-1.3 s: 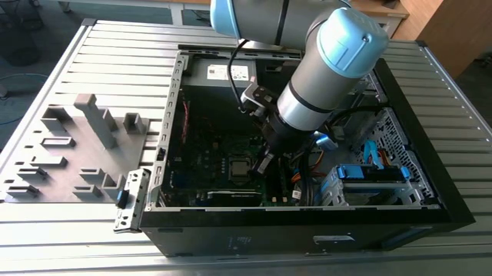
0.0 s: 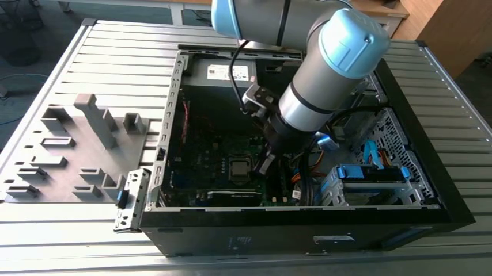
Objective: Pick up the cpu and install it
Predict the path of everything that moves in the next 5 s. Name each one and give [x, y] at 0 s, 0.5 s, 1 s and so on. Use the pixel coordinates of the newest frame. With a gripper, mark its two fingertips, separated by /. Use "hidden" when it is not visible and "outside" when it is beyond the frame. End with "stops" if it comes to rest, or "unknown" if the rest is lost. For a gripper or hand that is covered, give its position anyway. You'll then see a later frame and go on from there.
gripper: [257, 174]/[257, 175] [257, 175]/[257, 176] [258, 176]/[258, 176] [259, 177]/[259, 177] [259, 177]/[258, 177] [258, 177]/[258, 178] [258, 176]/[258, 176] [259, 172]/[259, 172] [259, 170]/[259, 170] [252, 170]/[252, 170] [247, 170]/[247, 170]

